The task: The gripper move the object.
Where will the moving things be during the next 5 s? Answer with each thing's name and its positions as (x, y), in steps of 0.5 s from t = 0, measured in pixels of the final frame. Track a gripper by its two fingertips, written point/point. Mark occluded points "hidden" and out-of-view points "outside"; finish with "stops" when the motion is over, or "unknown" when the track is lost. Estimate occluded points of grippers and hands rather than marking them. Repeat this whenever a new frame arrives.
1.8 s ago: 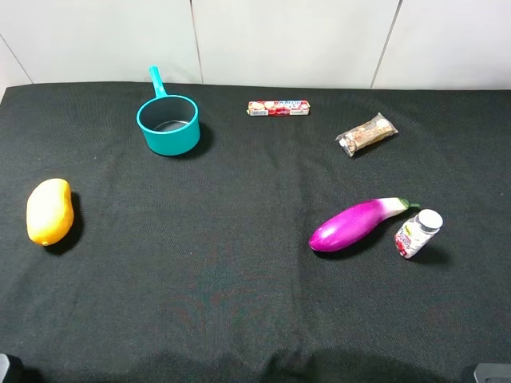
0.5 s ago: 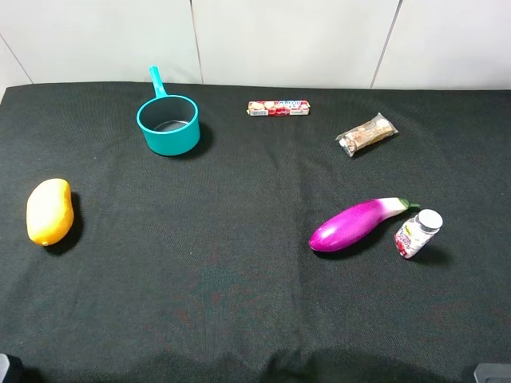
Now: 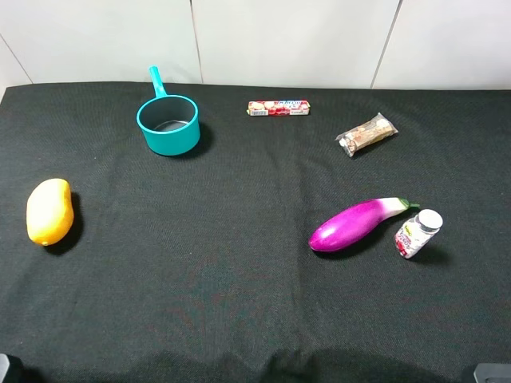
black robot gripper: outside (498, 156)/(494, 144) (445, 178)/(439, 152) (385, 202)/(376, 161) (364, 210)/(354, 171) (355, 224)/(343, 187) (352, 241)/(338, 205) (350, 253)/(336, 216) (351, 258)/(337, 221) (349, 256)/(336, 221) (347, 247)/(336, 221)

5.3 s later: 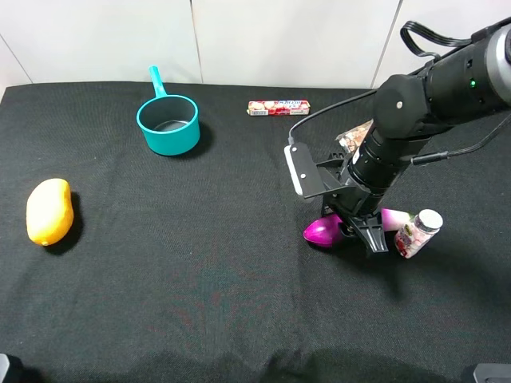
purple eggplant: (360, 225) (359, 223) (352, 204) (348, 180) (340, 162) (307, 144) (267, 139) (235, 142) (206, 144) (185, 150) (180, 154)
black robot gripper: (346, 241)/(337, 221) (345, 239)/(337, 219) (335, 220)/(329, 199) (321, 198)/(319, 176) (307, 178)/(309, 156) (275, 165)/(277, 143) (234, 160)/(238, 137) (205, 163)/(209, 140) (178, 164)/(182, 143) (158, 167)/(162, 147) (154, 171)/(158, 151)

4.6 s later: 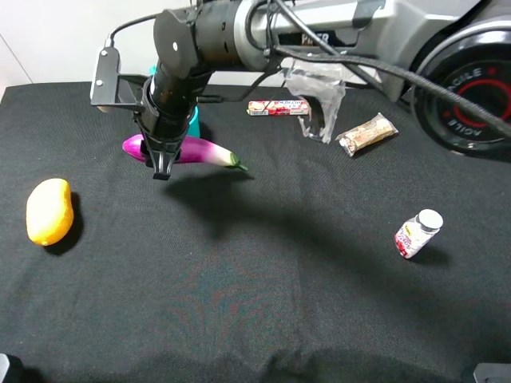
purple eggplant: (180, 151) (180, 155) (180, 159) (180, 163) (181, 167) stops
black robot gripper: (154, 168)/(158, 148) (154, 172)/(158, 152) (154, 176)/(158, 156) (153, 180)/(159, 155) (151, 185)/(160, 151) (149, 189)/(160, 147) (143, 177)/(157, 138) (149, 158)/(162, 125) (203, 137)/(208, 122) (255, 115)/(257, 108) (313, 97)/(312, 90)

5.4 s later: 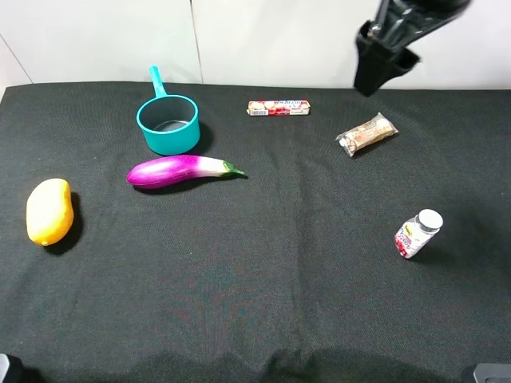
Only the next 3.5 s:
black robot gripper: (363, 94)/(359, 87) (418, 75)/(411, 65) outside outside outside outside outside outside

